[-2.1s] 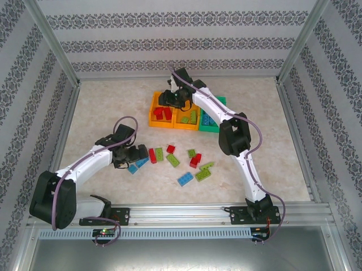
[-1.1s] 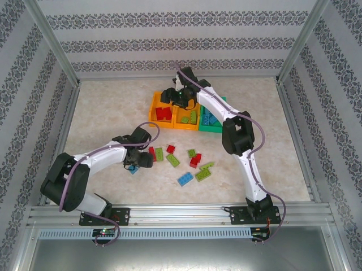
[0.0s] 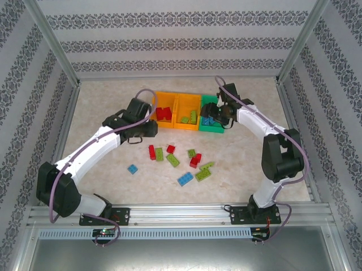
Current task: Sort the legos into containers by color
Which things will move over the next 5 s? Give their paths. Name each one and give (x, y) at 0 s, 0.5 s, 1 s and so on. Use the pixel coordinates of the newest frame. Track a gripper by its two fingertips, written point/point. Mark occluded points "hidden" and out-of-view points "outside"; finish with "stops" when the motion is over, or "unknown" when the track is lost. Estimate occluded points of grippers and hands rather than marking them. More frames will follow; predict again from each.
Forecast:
long blue lego brick: hidden (193, 108) (213, 106) (211, 113) (209, 114) stops
robot's left gripper: (150, 129)/(155, 129) (195, 107)/(198, 107) (211, 107)/(215, 107) (207, 107)/(220, 106) (200, 100)/(215, 99) (171, 110)/(185, 105) (160, 113)/(174, 108) (158, 116)/(172, 110) (156, 118)/(170, 112) (150, 118)/(165, 112) (135, 128)/(152, 121)
robot's right gripper: (203, 114)/(214, 119) (217, 133)/(229, 138) (220, 139)/(232, 146) (212, 144)/(225, 147) (195, 154)/(207, 153) (188, 166)/(200, 158) (189, 167)/(199, 158) (188, 168)/(196, 160) (187, 170)/(195, 162) (186, 163)/(191, 160) (165, 112)/(170, 112)

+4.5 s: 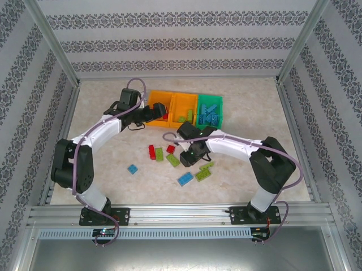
long red lego brick: (152, 152) (152, 152) (152, 152) (152, 152) (152, 152) (152, 152) (152, 146) (156, 120) (158, 108) (157, 111) (156, 113)
robot's left gripper: (150, 118)/(164, 112) (135, 128)/(152, 121) (135, 145)/(151, 138) (143, 152)/(156, 145) (148, 154)/(155, 150) (149, 152)/(153, 150) (149, 148)/(152, 147) (155, 117)/(159, 116) (158, 106)/(162, 105) (158, 105)/(164, 103) (155, 109)/(164, 107)
robot's right gripper: (186, 162)/(190, 159) (165, 112)/(169, 112) (161, 100)/(167, 103) (160, 99)/(169, 103) (173, 103)/(184, 105) (186, 115)/(197, 117) (191, 119)/(203, 121) (192, 136)/(205, 138) (196, 152)/(208, 153) (195, 151)/(206, 152) (202, 154)/(210, 155)

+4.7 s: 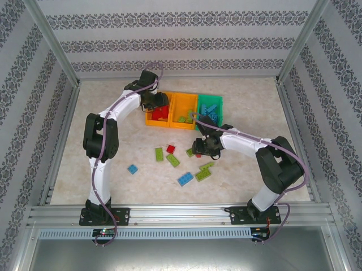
small red lego brick: (199, 153) (200, 153) (202, 153) (204, 153) (203, 149) (185, 122) (166, 106) (158, 107) stops
robot's left gripper: (157, 106)/(165, 104) (154, 110)/(163, 108) (151, 119)/(161, 117) (142, 123)/(160, 119) (138, 125)/(156, 121) (129, 128)/(148, 124) (128, 135)/(147, 131) (131, 145)/(149, 139) (131, 145)/(148, 138) (134, 146)/(151, 140) (134, 146)/(152, 139)
robot's right gripper: (196, 152)/(205, 153) (202, 154)/(211, 155) (202, 154)/(212, 155) (200, 153)/(212, 155) (203, 151)/(208, 151) (181, 114)/(186, 115) (163, 98)/(167, 101) (160, 94)/(166, 100) (182, 121)/(193, 123) (197, 159)/(216, 156) (197, 167)/(215, 162)

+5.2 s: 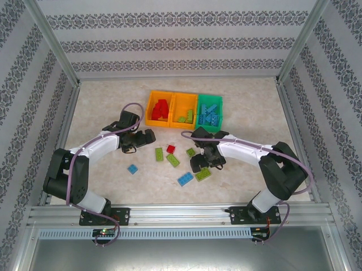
robot's left gripper: (134, 146)/(152, 139) (134, 146)/(152, 139) (131, 145)/(149, 138) (121, 166)/(139, 157) (122, 174)/(139, 162) (124, 176)/(138, 165) (128, 175)/(136, 169) (139, 155)/(144, 152) (195, 107)/(199, 106) (206, 112)/(212, 111) (205, 113)/(220, 110)
robot's right gripper: (197, 169)/(214, 164) (200, 169)/(214, 164) (190, 132)/(202, 131) (180, 106)/(191, 106) (177, 104)/(191, 106) (179, 106)/(193, 108) (197, 106)/(213, 108) (224, 118)/(240, 123) (227, 133)/(244, 139) (224, 144)/(240, 149) (208, 152)/(225, 153)

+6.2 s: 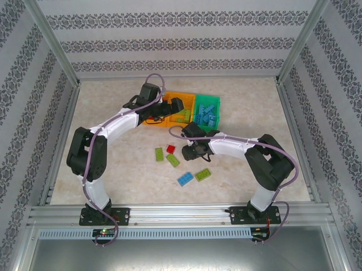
long green lego brick: (159, 154) (159, 154) (159, 154) (159, 154) (158, 155) (165, 141) (174, 123) (179, 113) stops
robot's left gripper: (167, 113)/(182, 107) (152, 121)/(169, 115) (143, 138)/(160, 133) (147, 153)/(165, 149) (151, 158)/(164, 156) (153, 156)/(159, 155) (162, 134)/(167, 133) (178, 111)/(183, 111) (173, 112)/(187, 113) (170, 115)/(188, 115) (169, 114)/(187, 113)
robot's right gripper: (187, 155)/(194, 152) (183, 123)/(189, 122) (179, 107)/(187, 108) (178, 106)/(188, 108) (192, 102)/(204, 105) (213, 110)/(225, 114) (216, 119)/(229, 123) (210, 143)/(224, 145) (200, 168)/(217, 165) (196, 181)/(213, 174) (194, 177)/(210, 170)

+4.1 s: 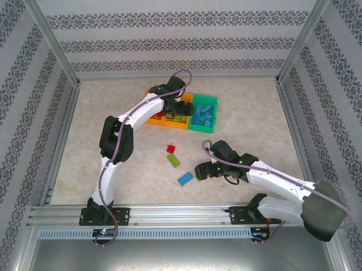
long green lego brick: (203, 174) hidden hidden hidden hidden hidden hidden hidden (179, 105) stops
robot's left gripper: (171, 113)/(188, 113) (170, 116)/(188, 116) (168, 116)/(186, 115) (161, 116)/(179, 114) (160, 118)/(178, 116) (155, 122)/(174, 120) (149, 135)/(167, 133) (158, 141)/(175, 143) (165, 145)/(177, 148) (167, 148)/(174, 150) (167, 141)/(172, 143)
robot's right gripper: (198, 172)/(215, 168) (196, 182)/(213, 175) (194, 177)/(209, 170) (195, 178)/(210, 171) (198, 179)/(210, 174) (196, 149)/(208, 147) (179, 102)/(190, 104) (177, 101)/(189, 105) (178, 103)/(192, 106) (194, 99)/(207, 104) (199, 108)/(213, 112)

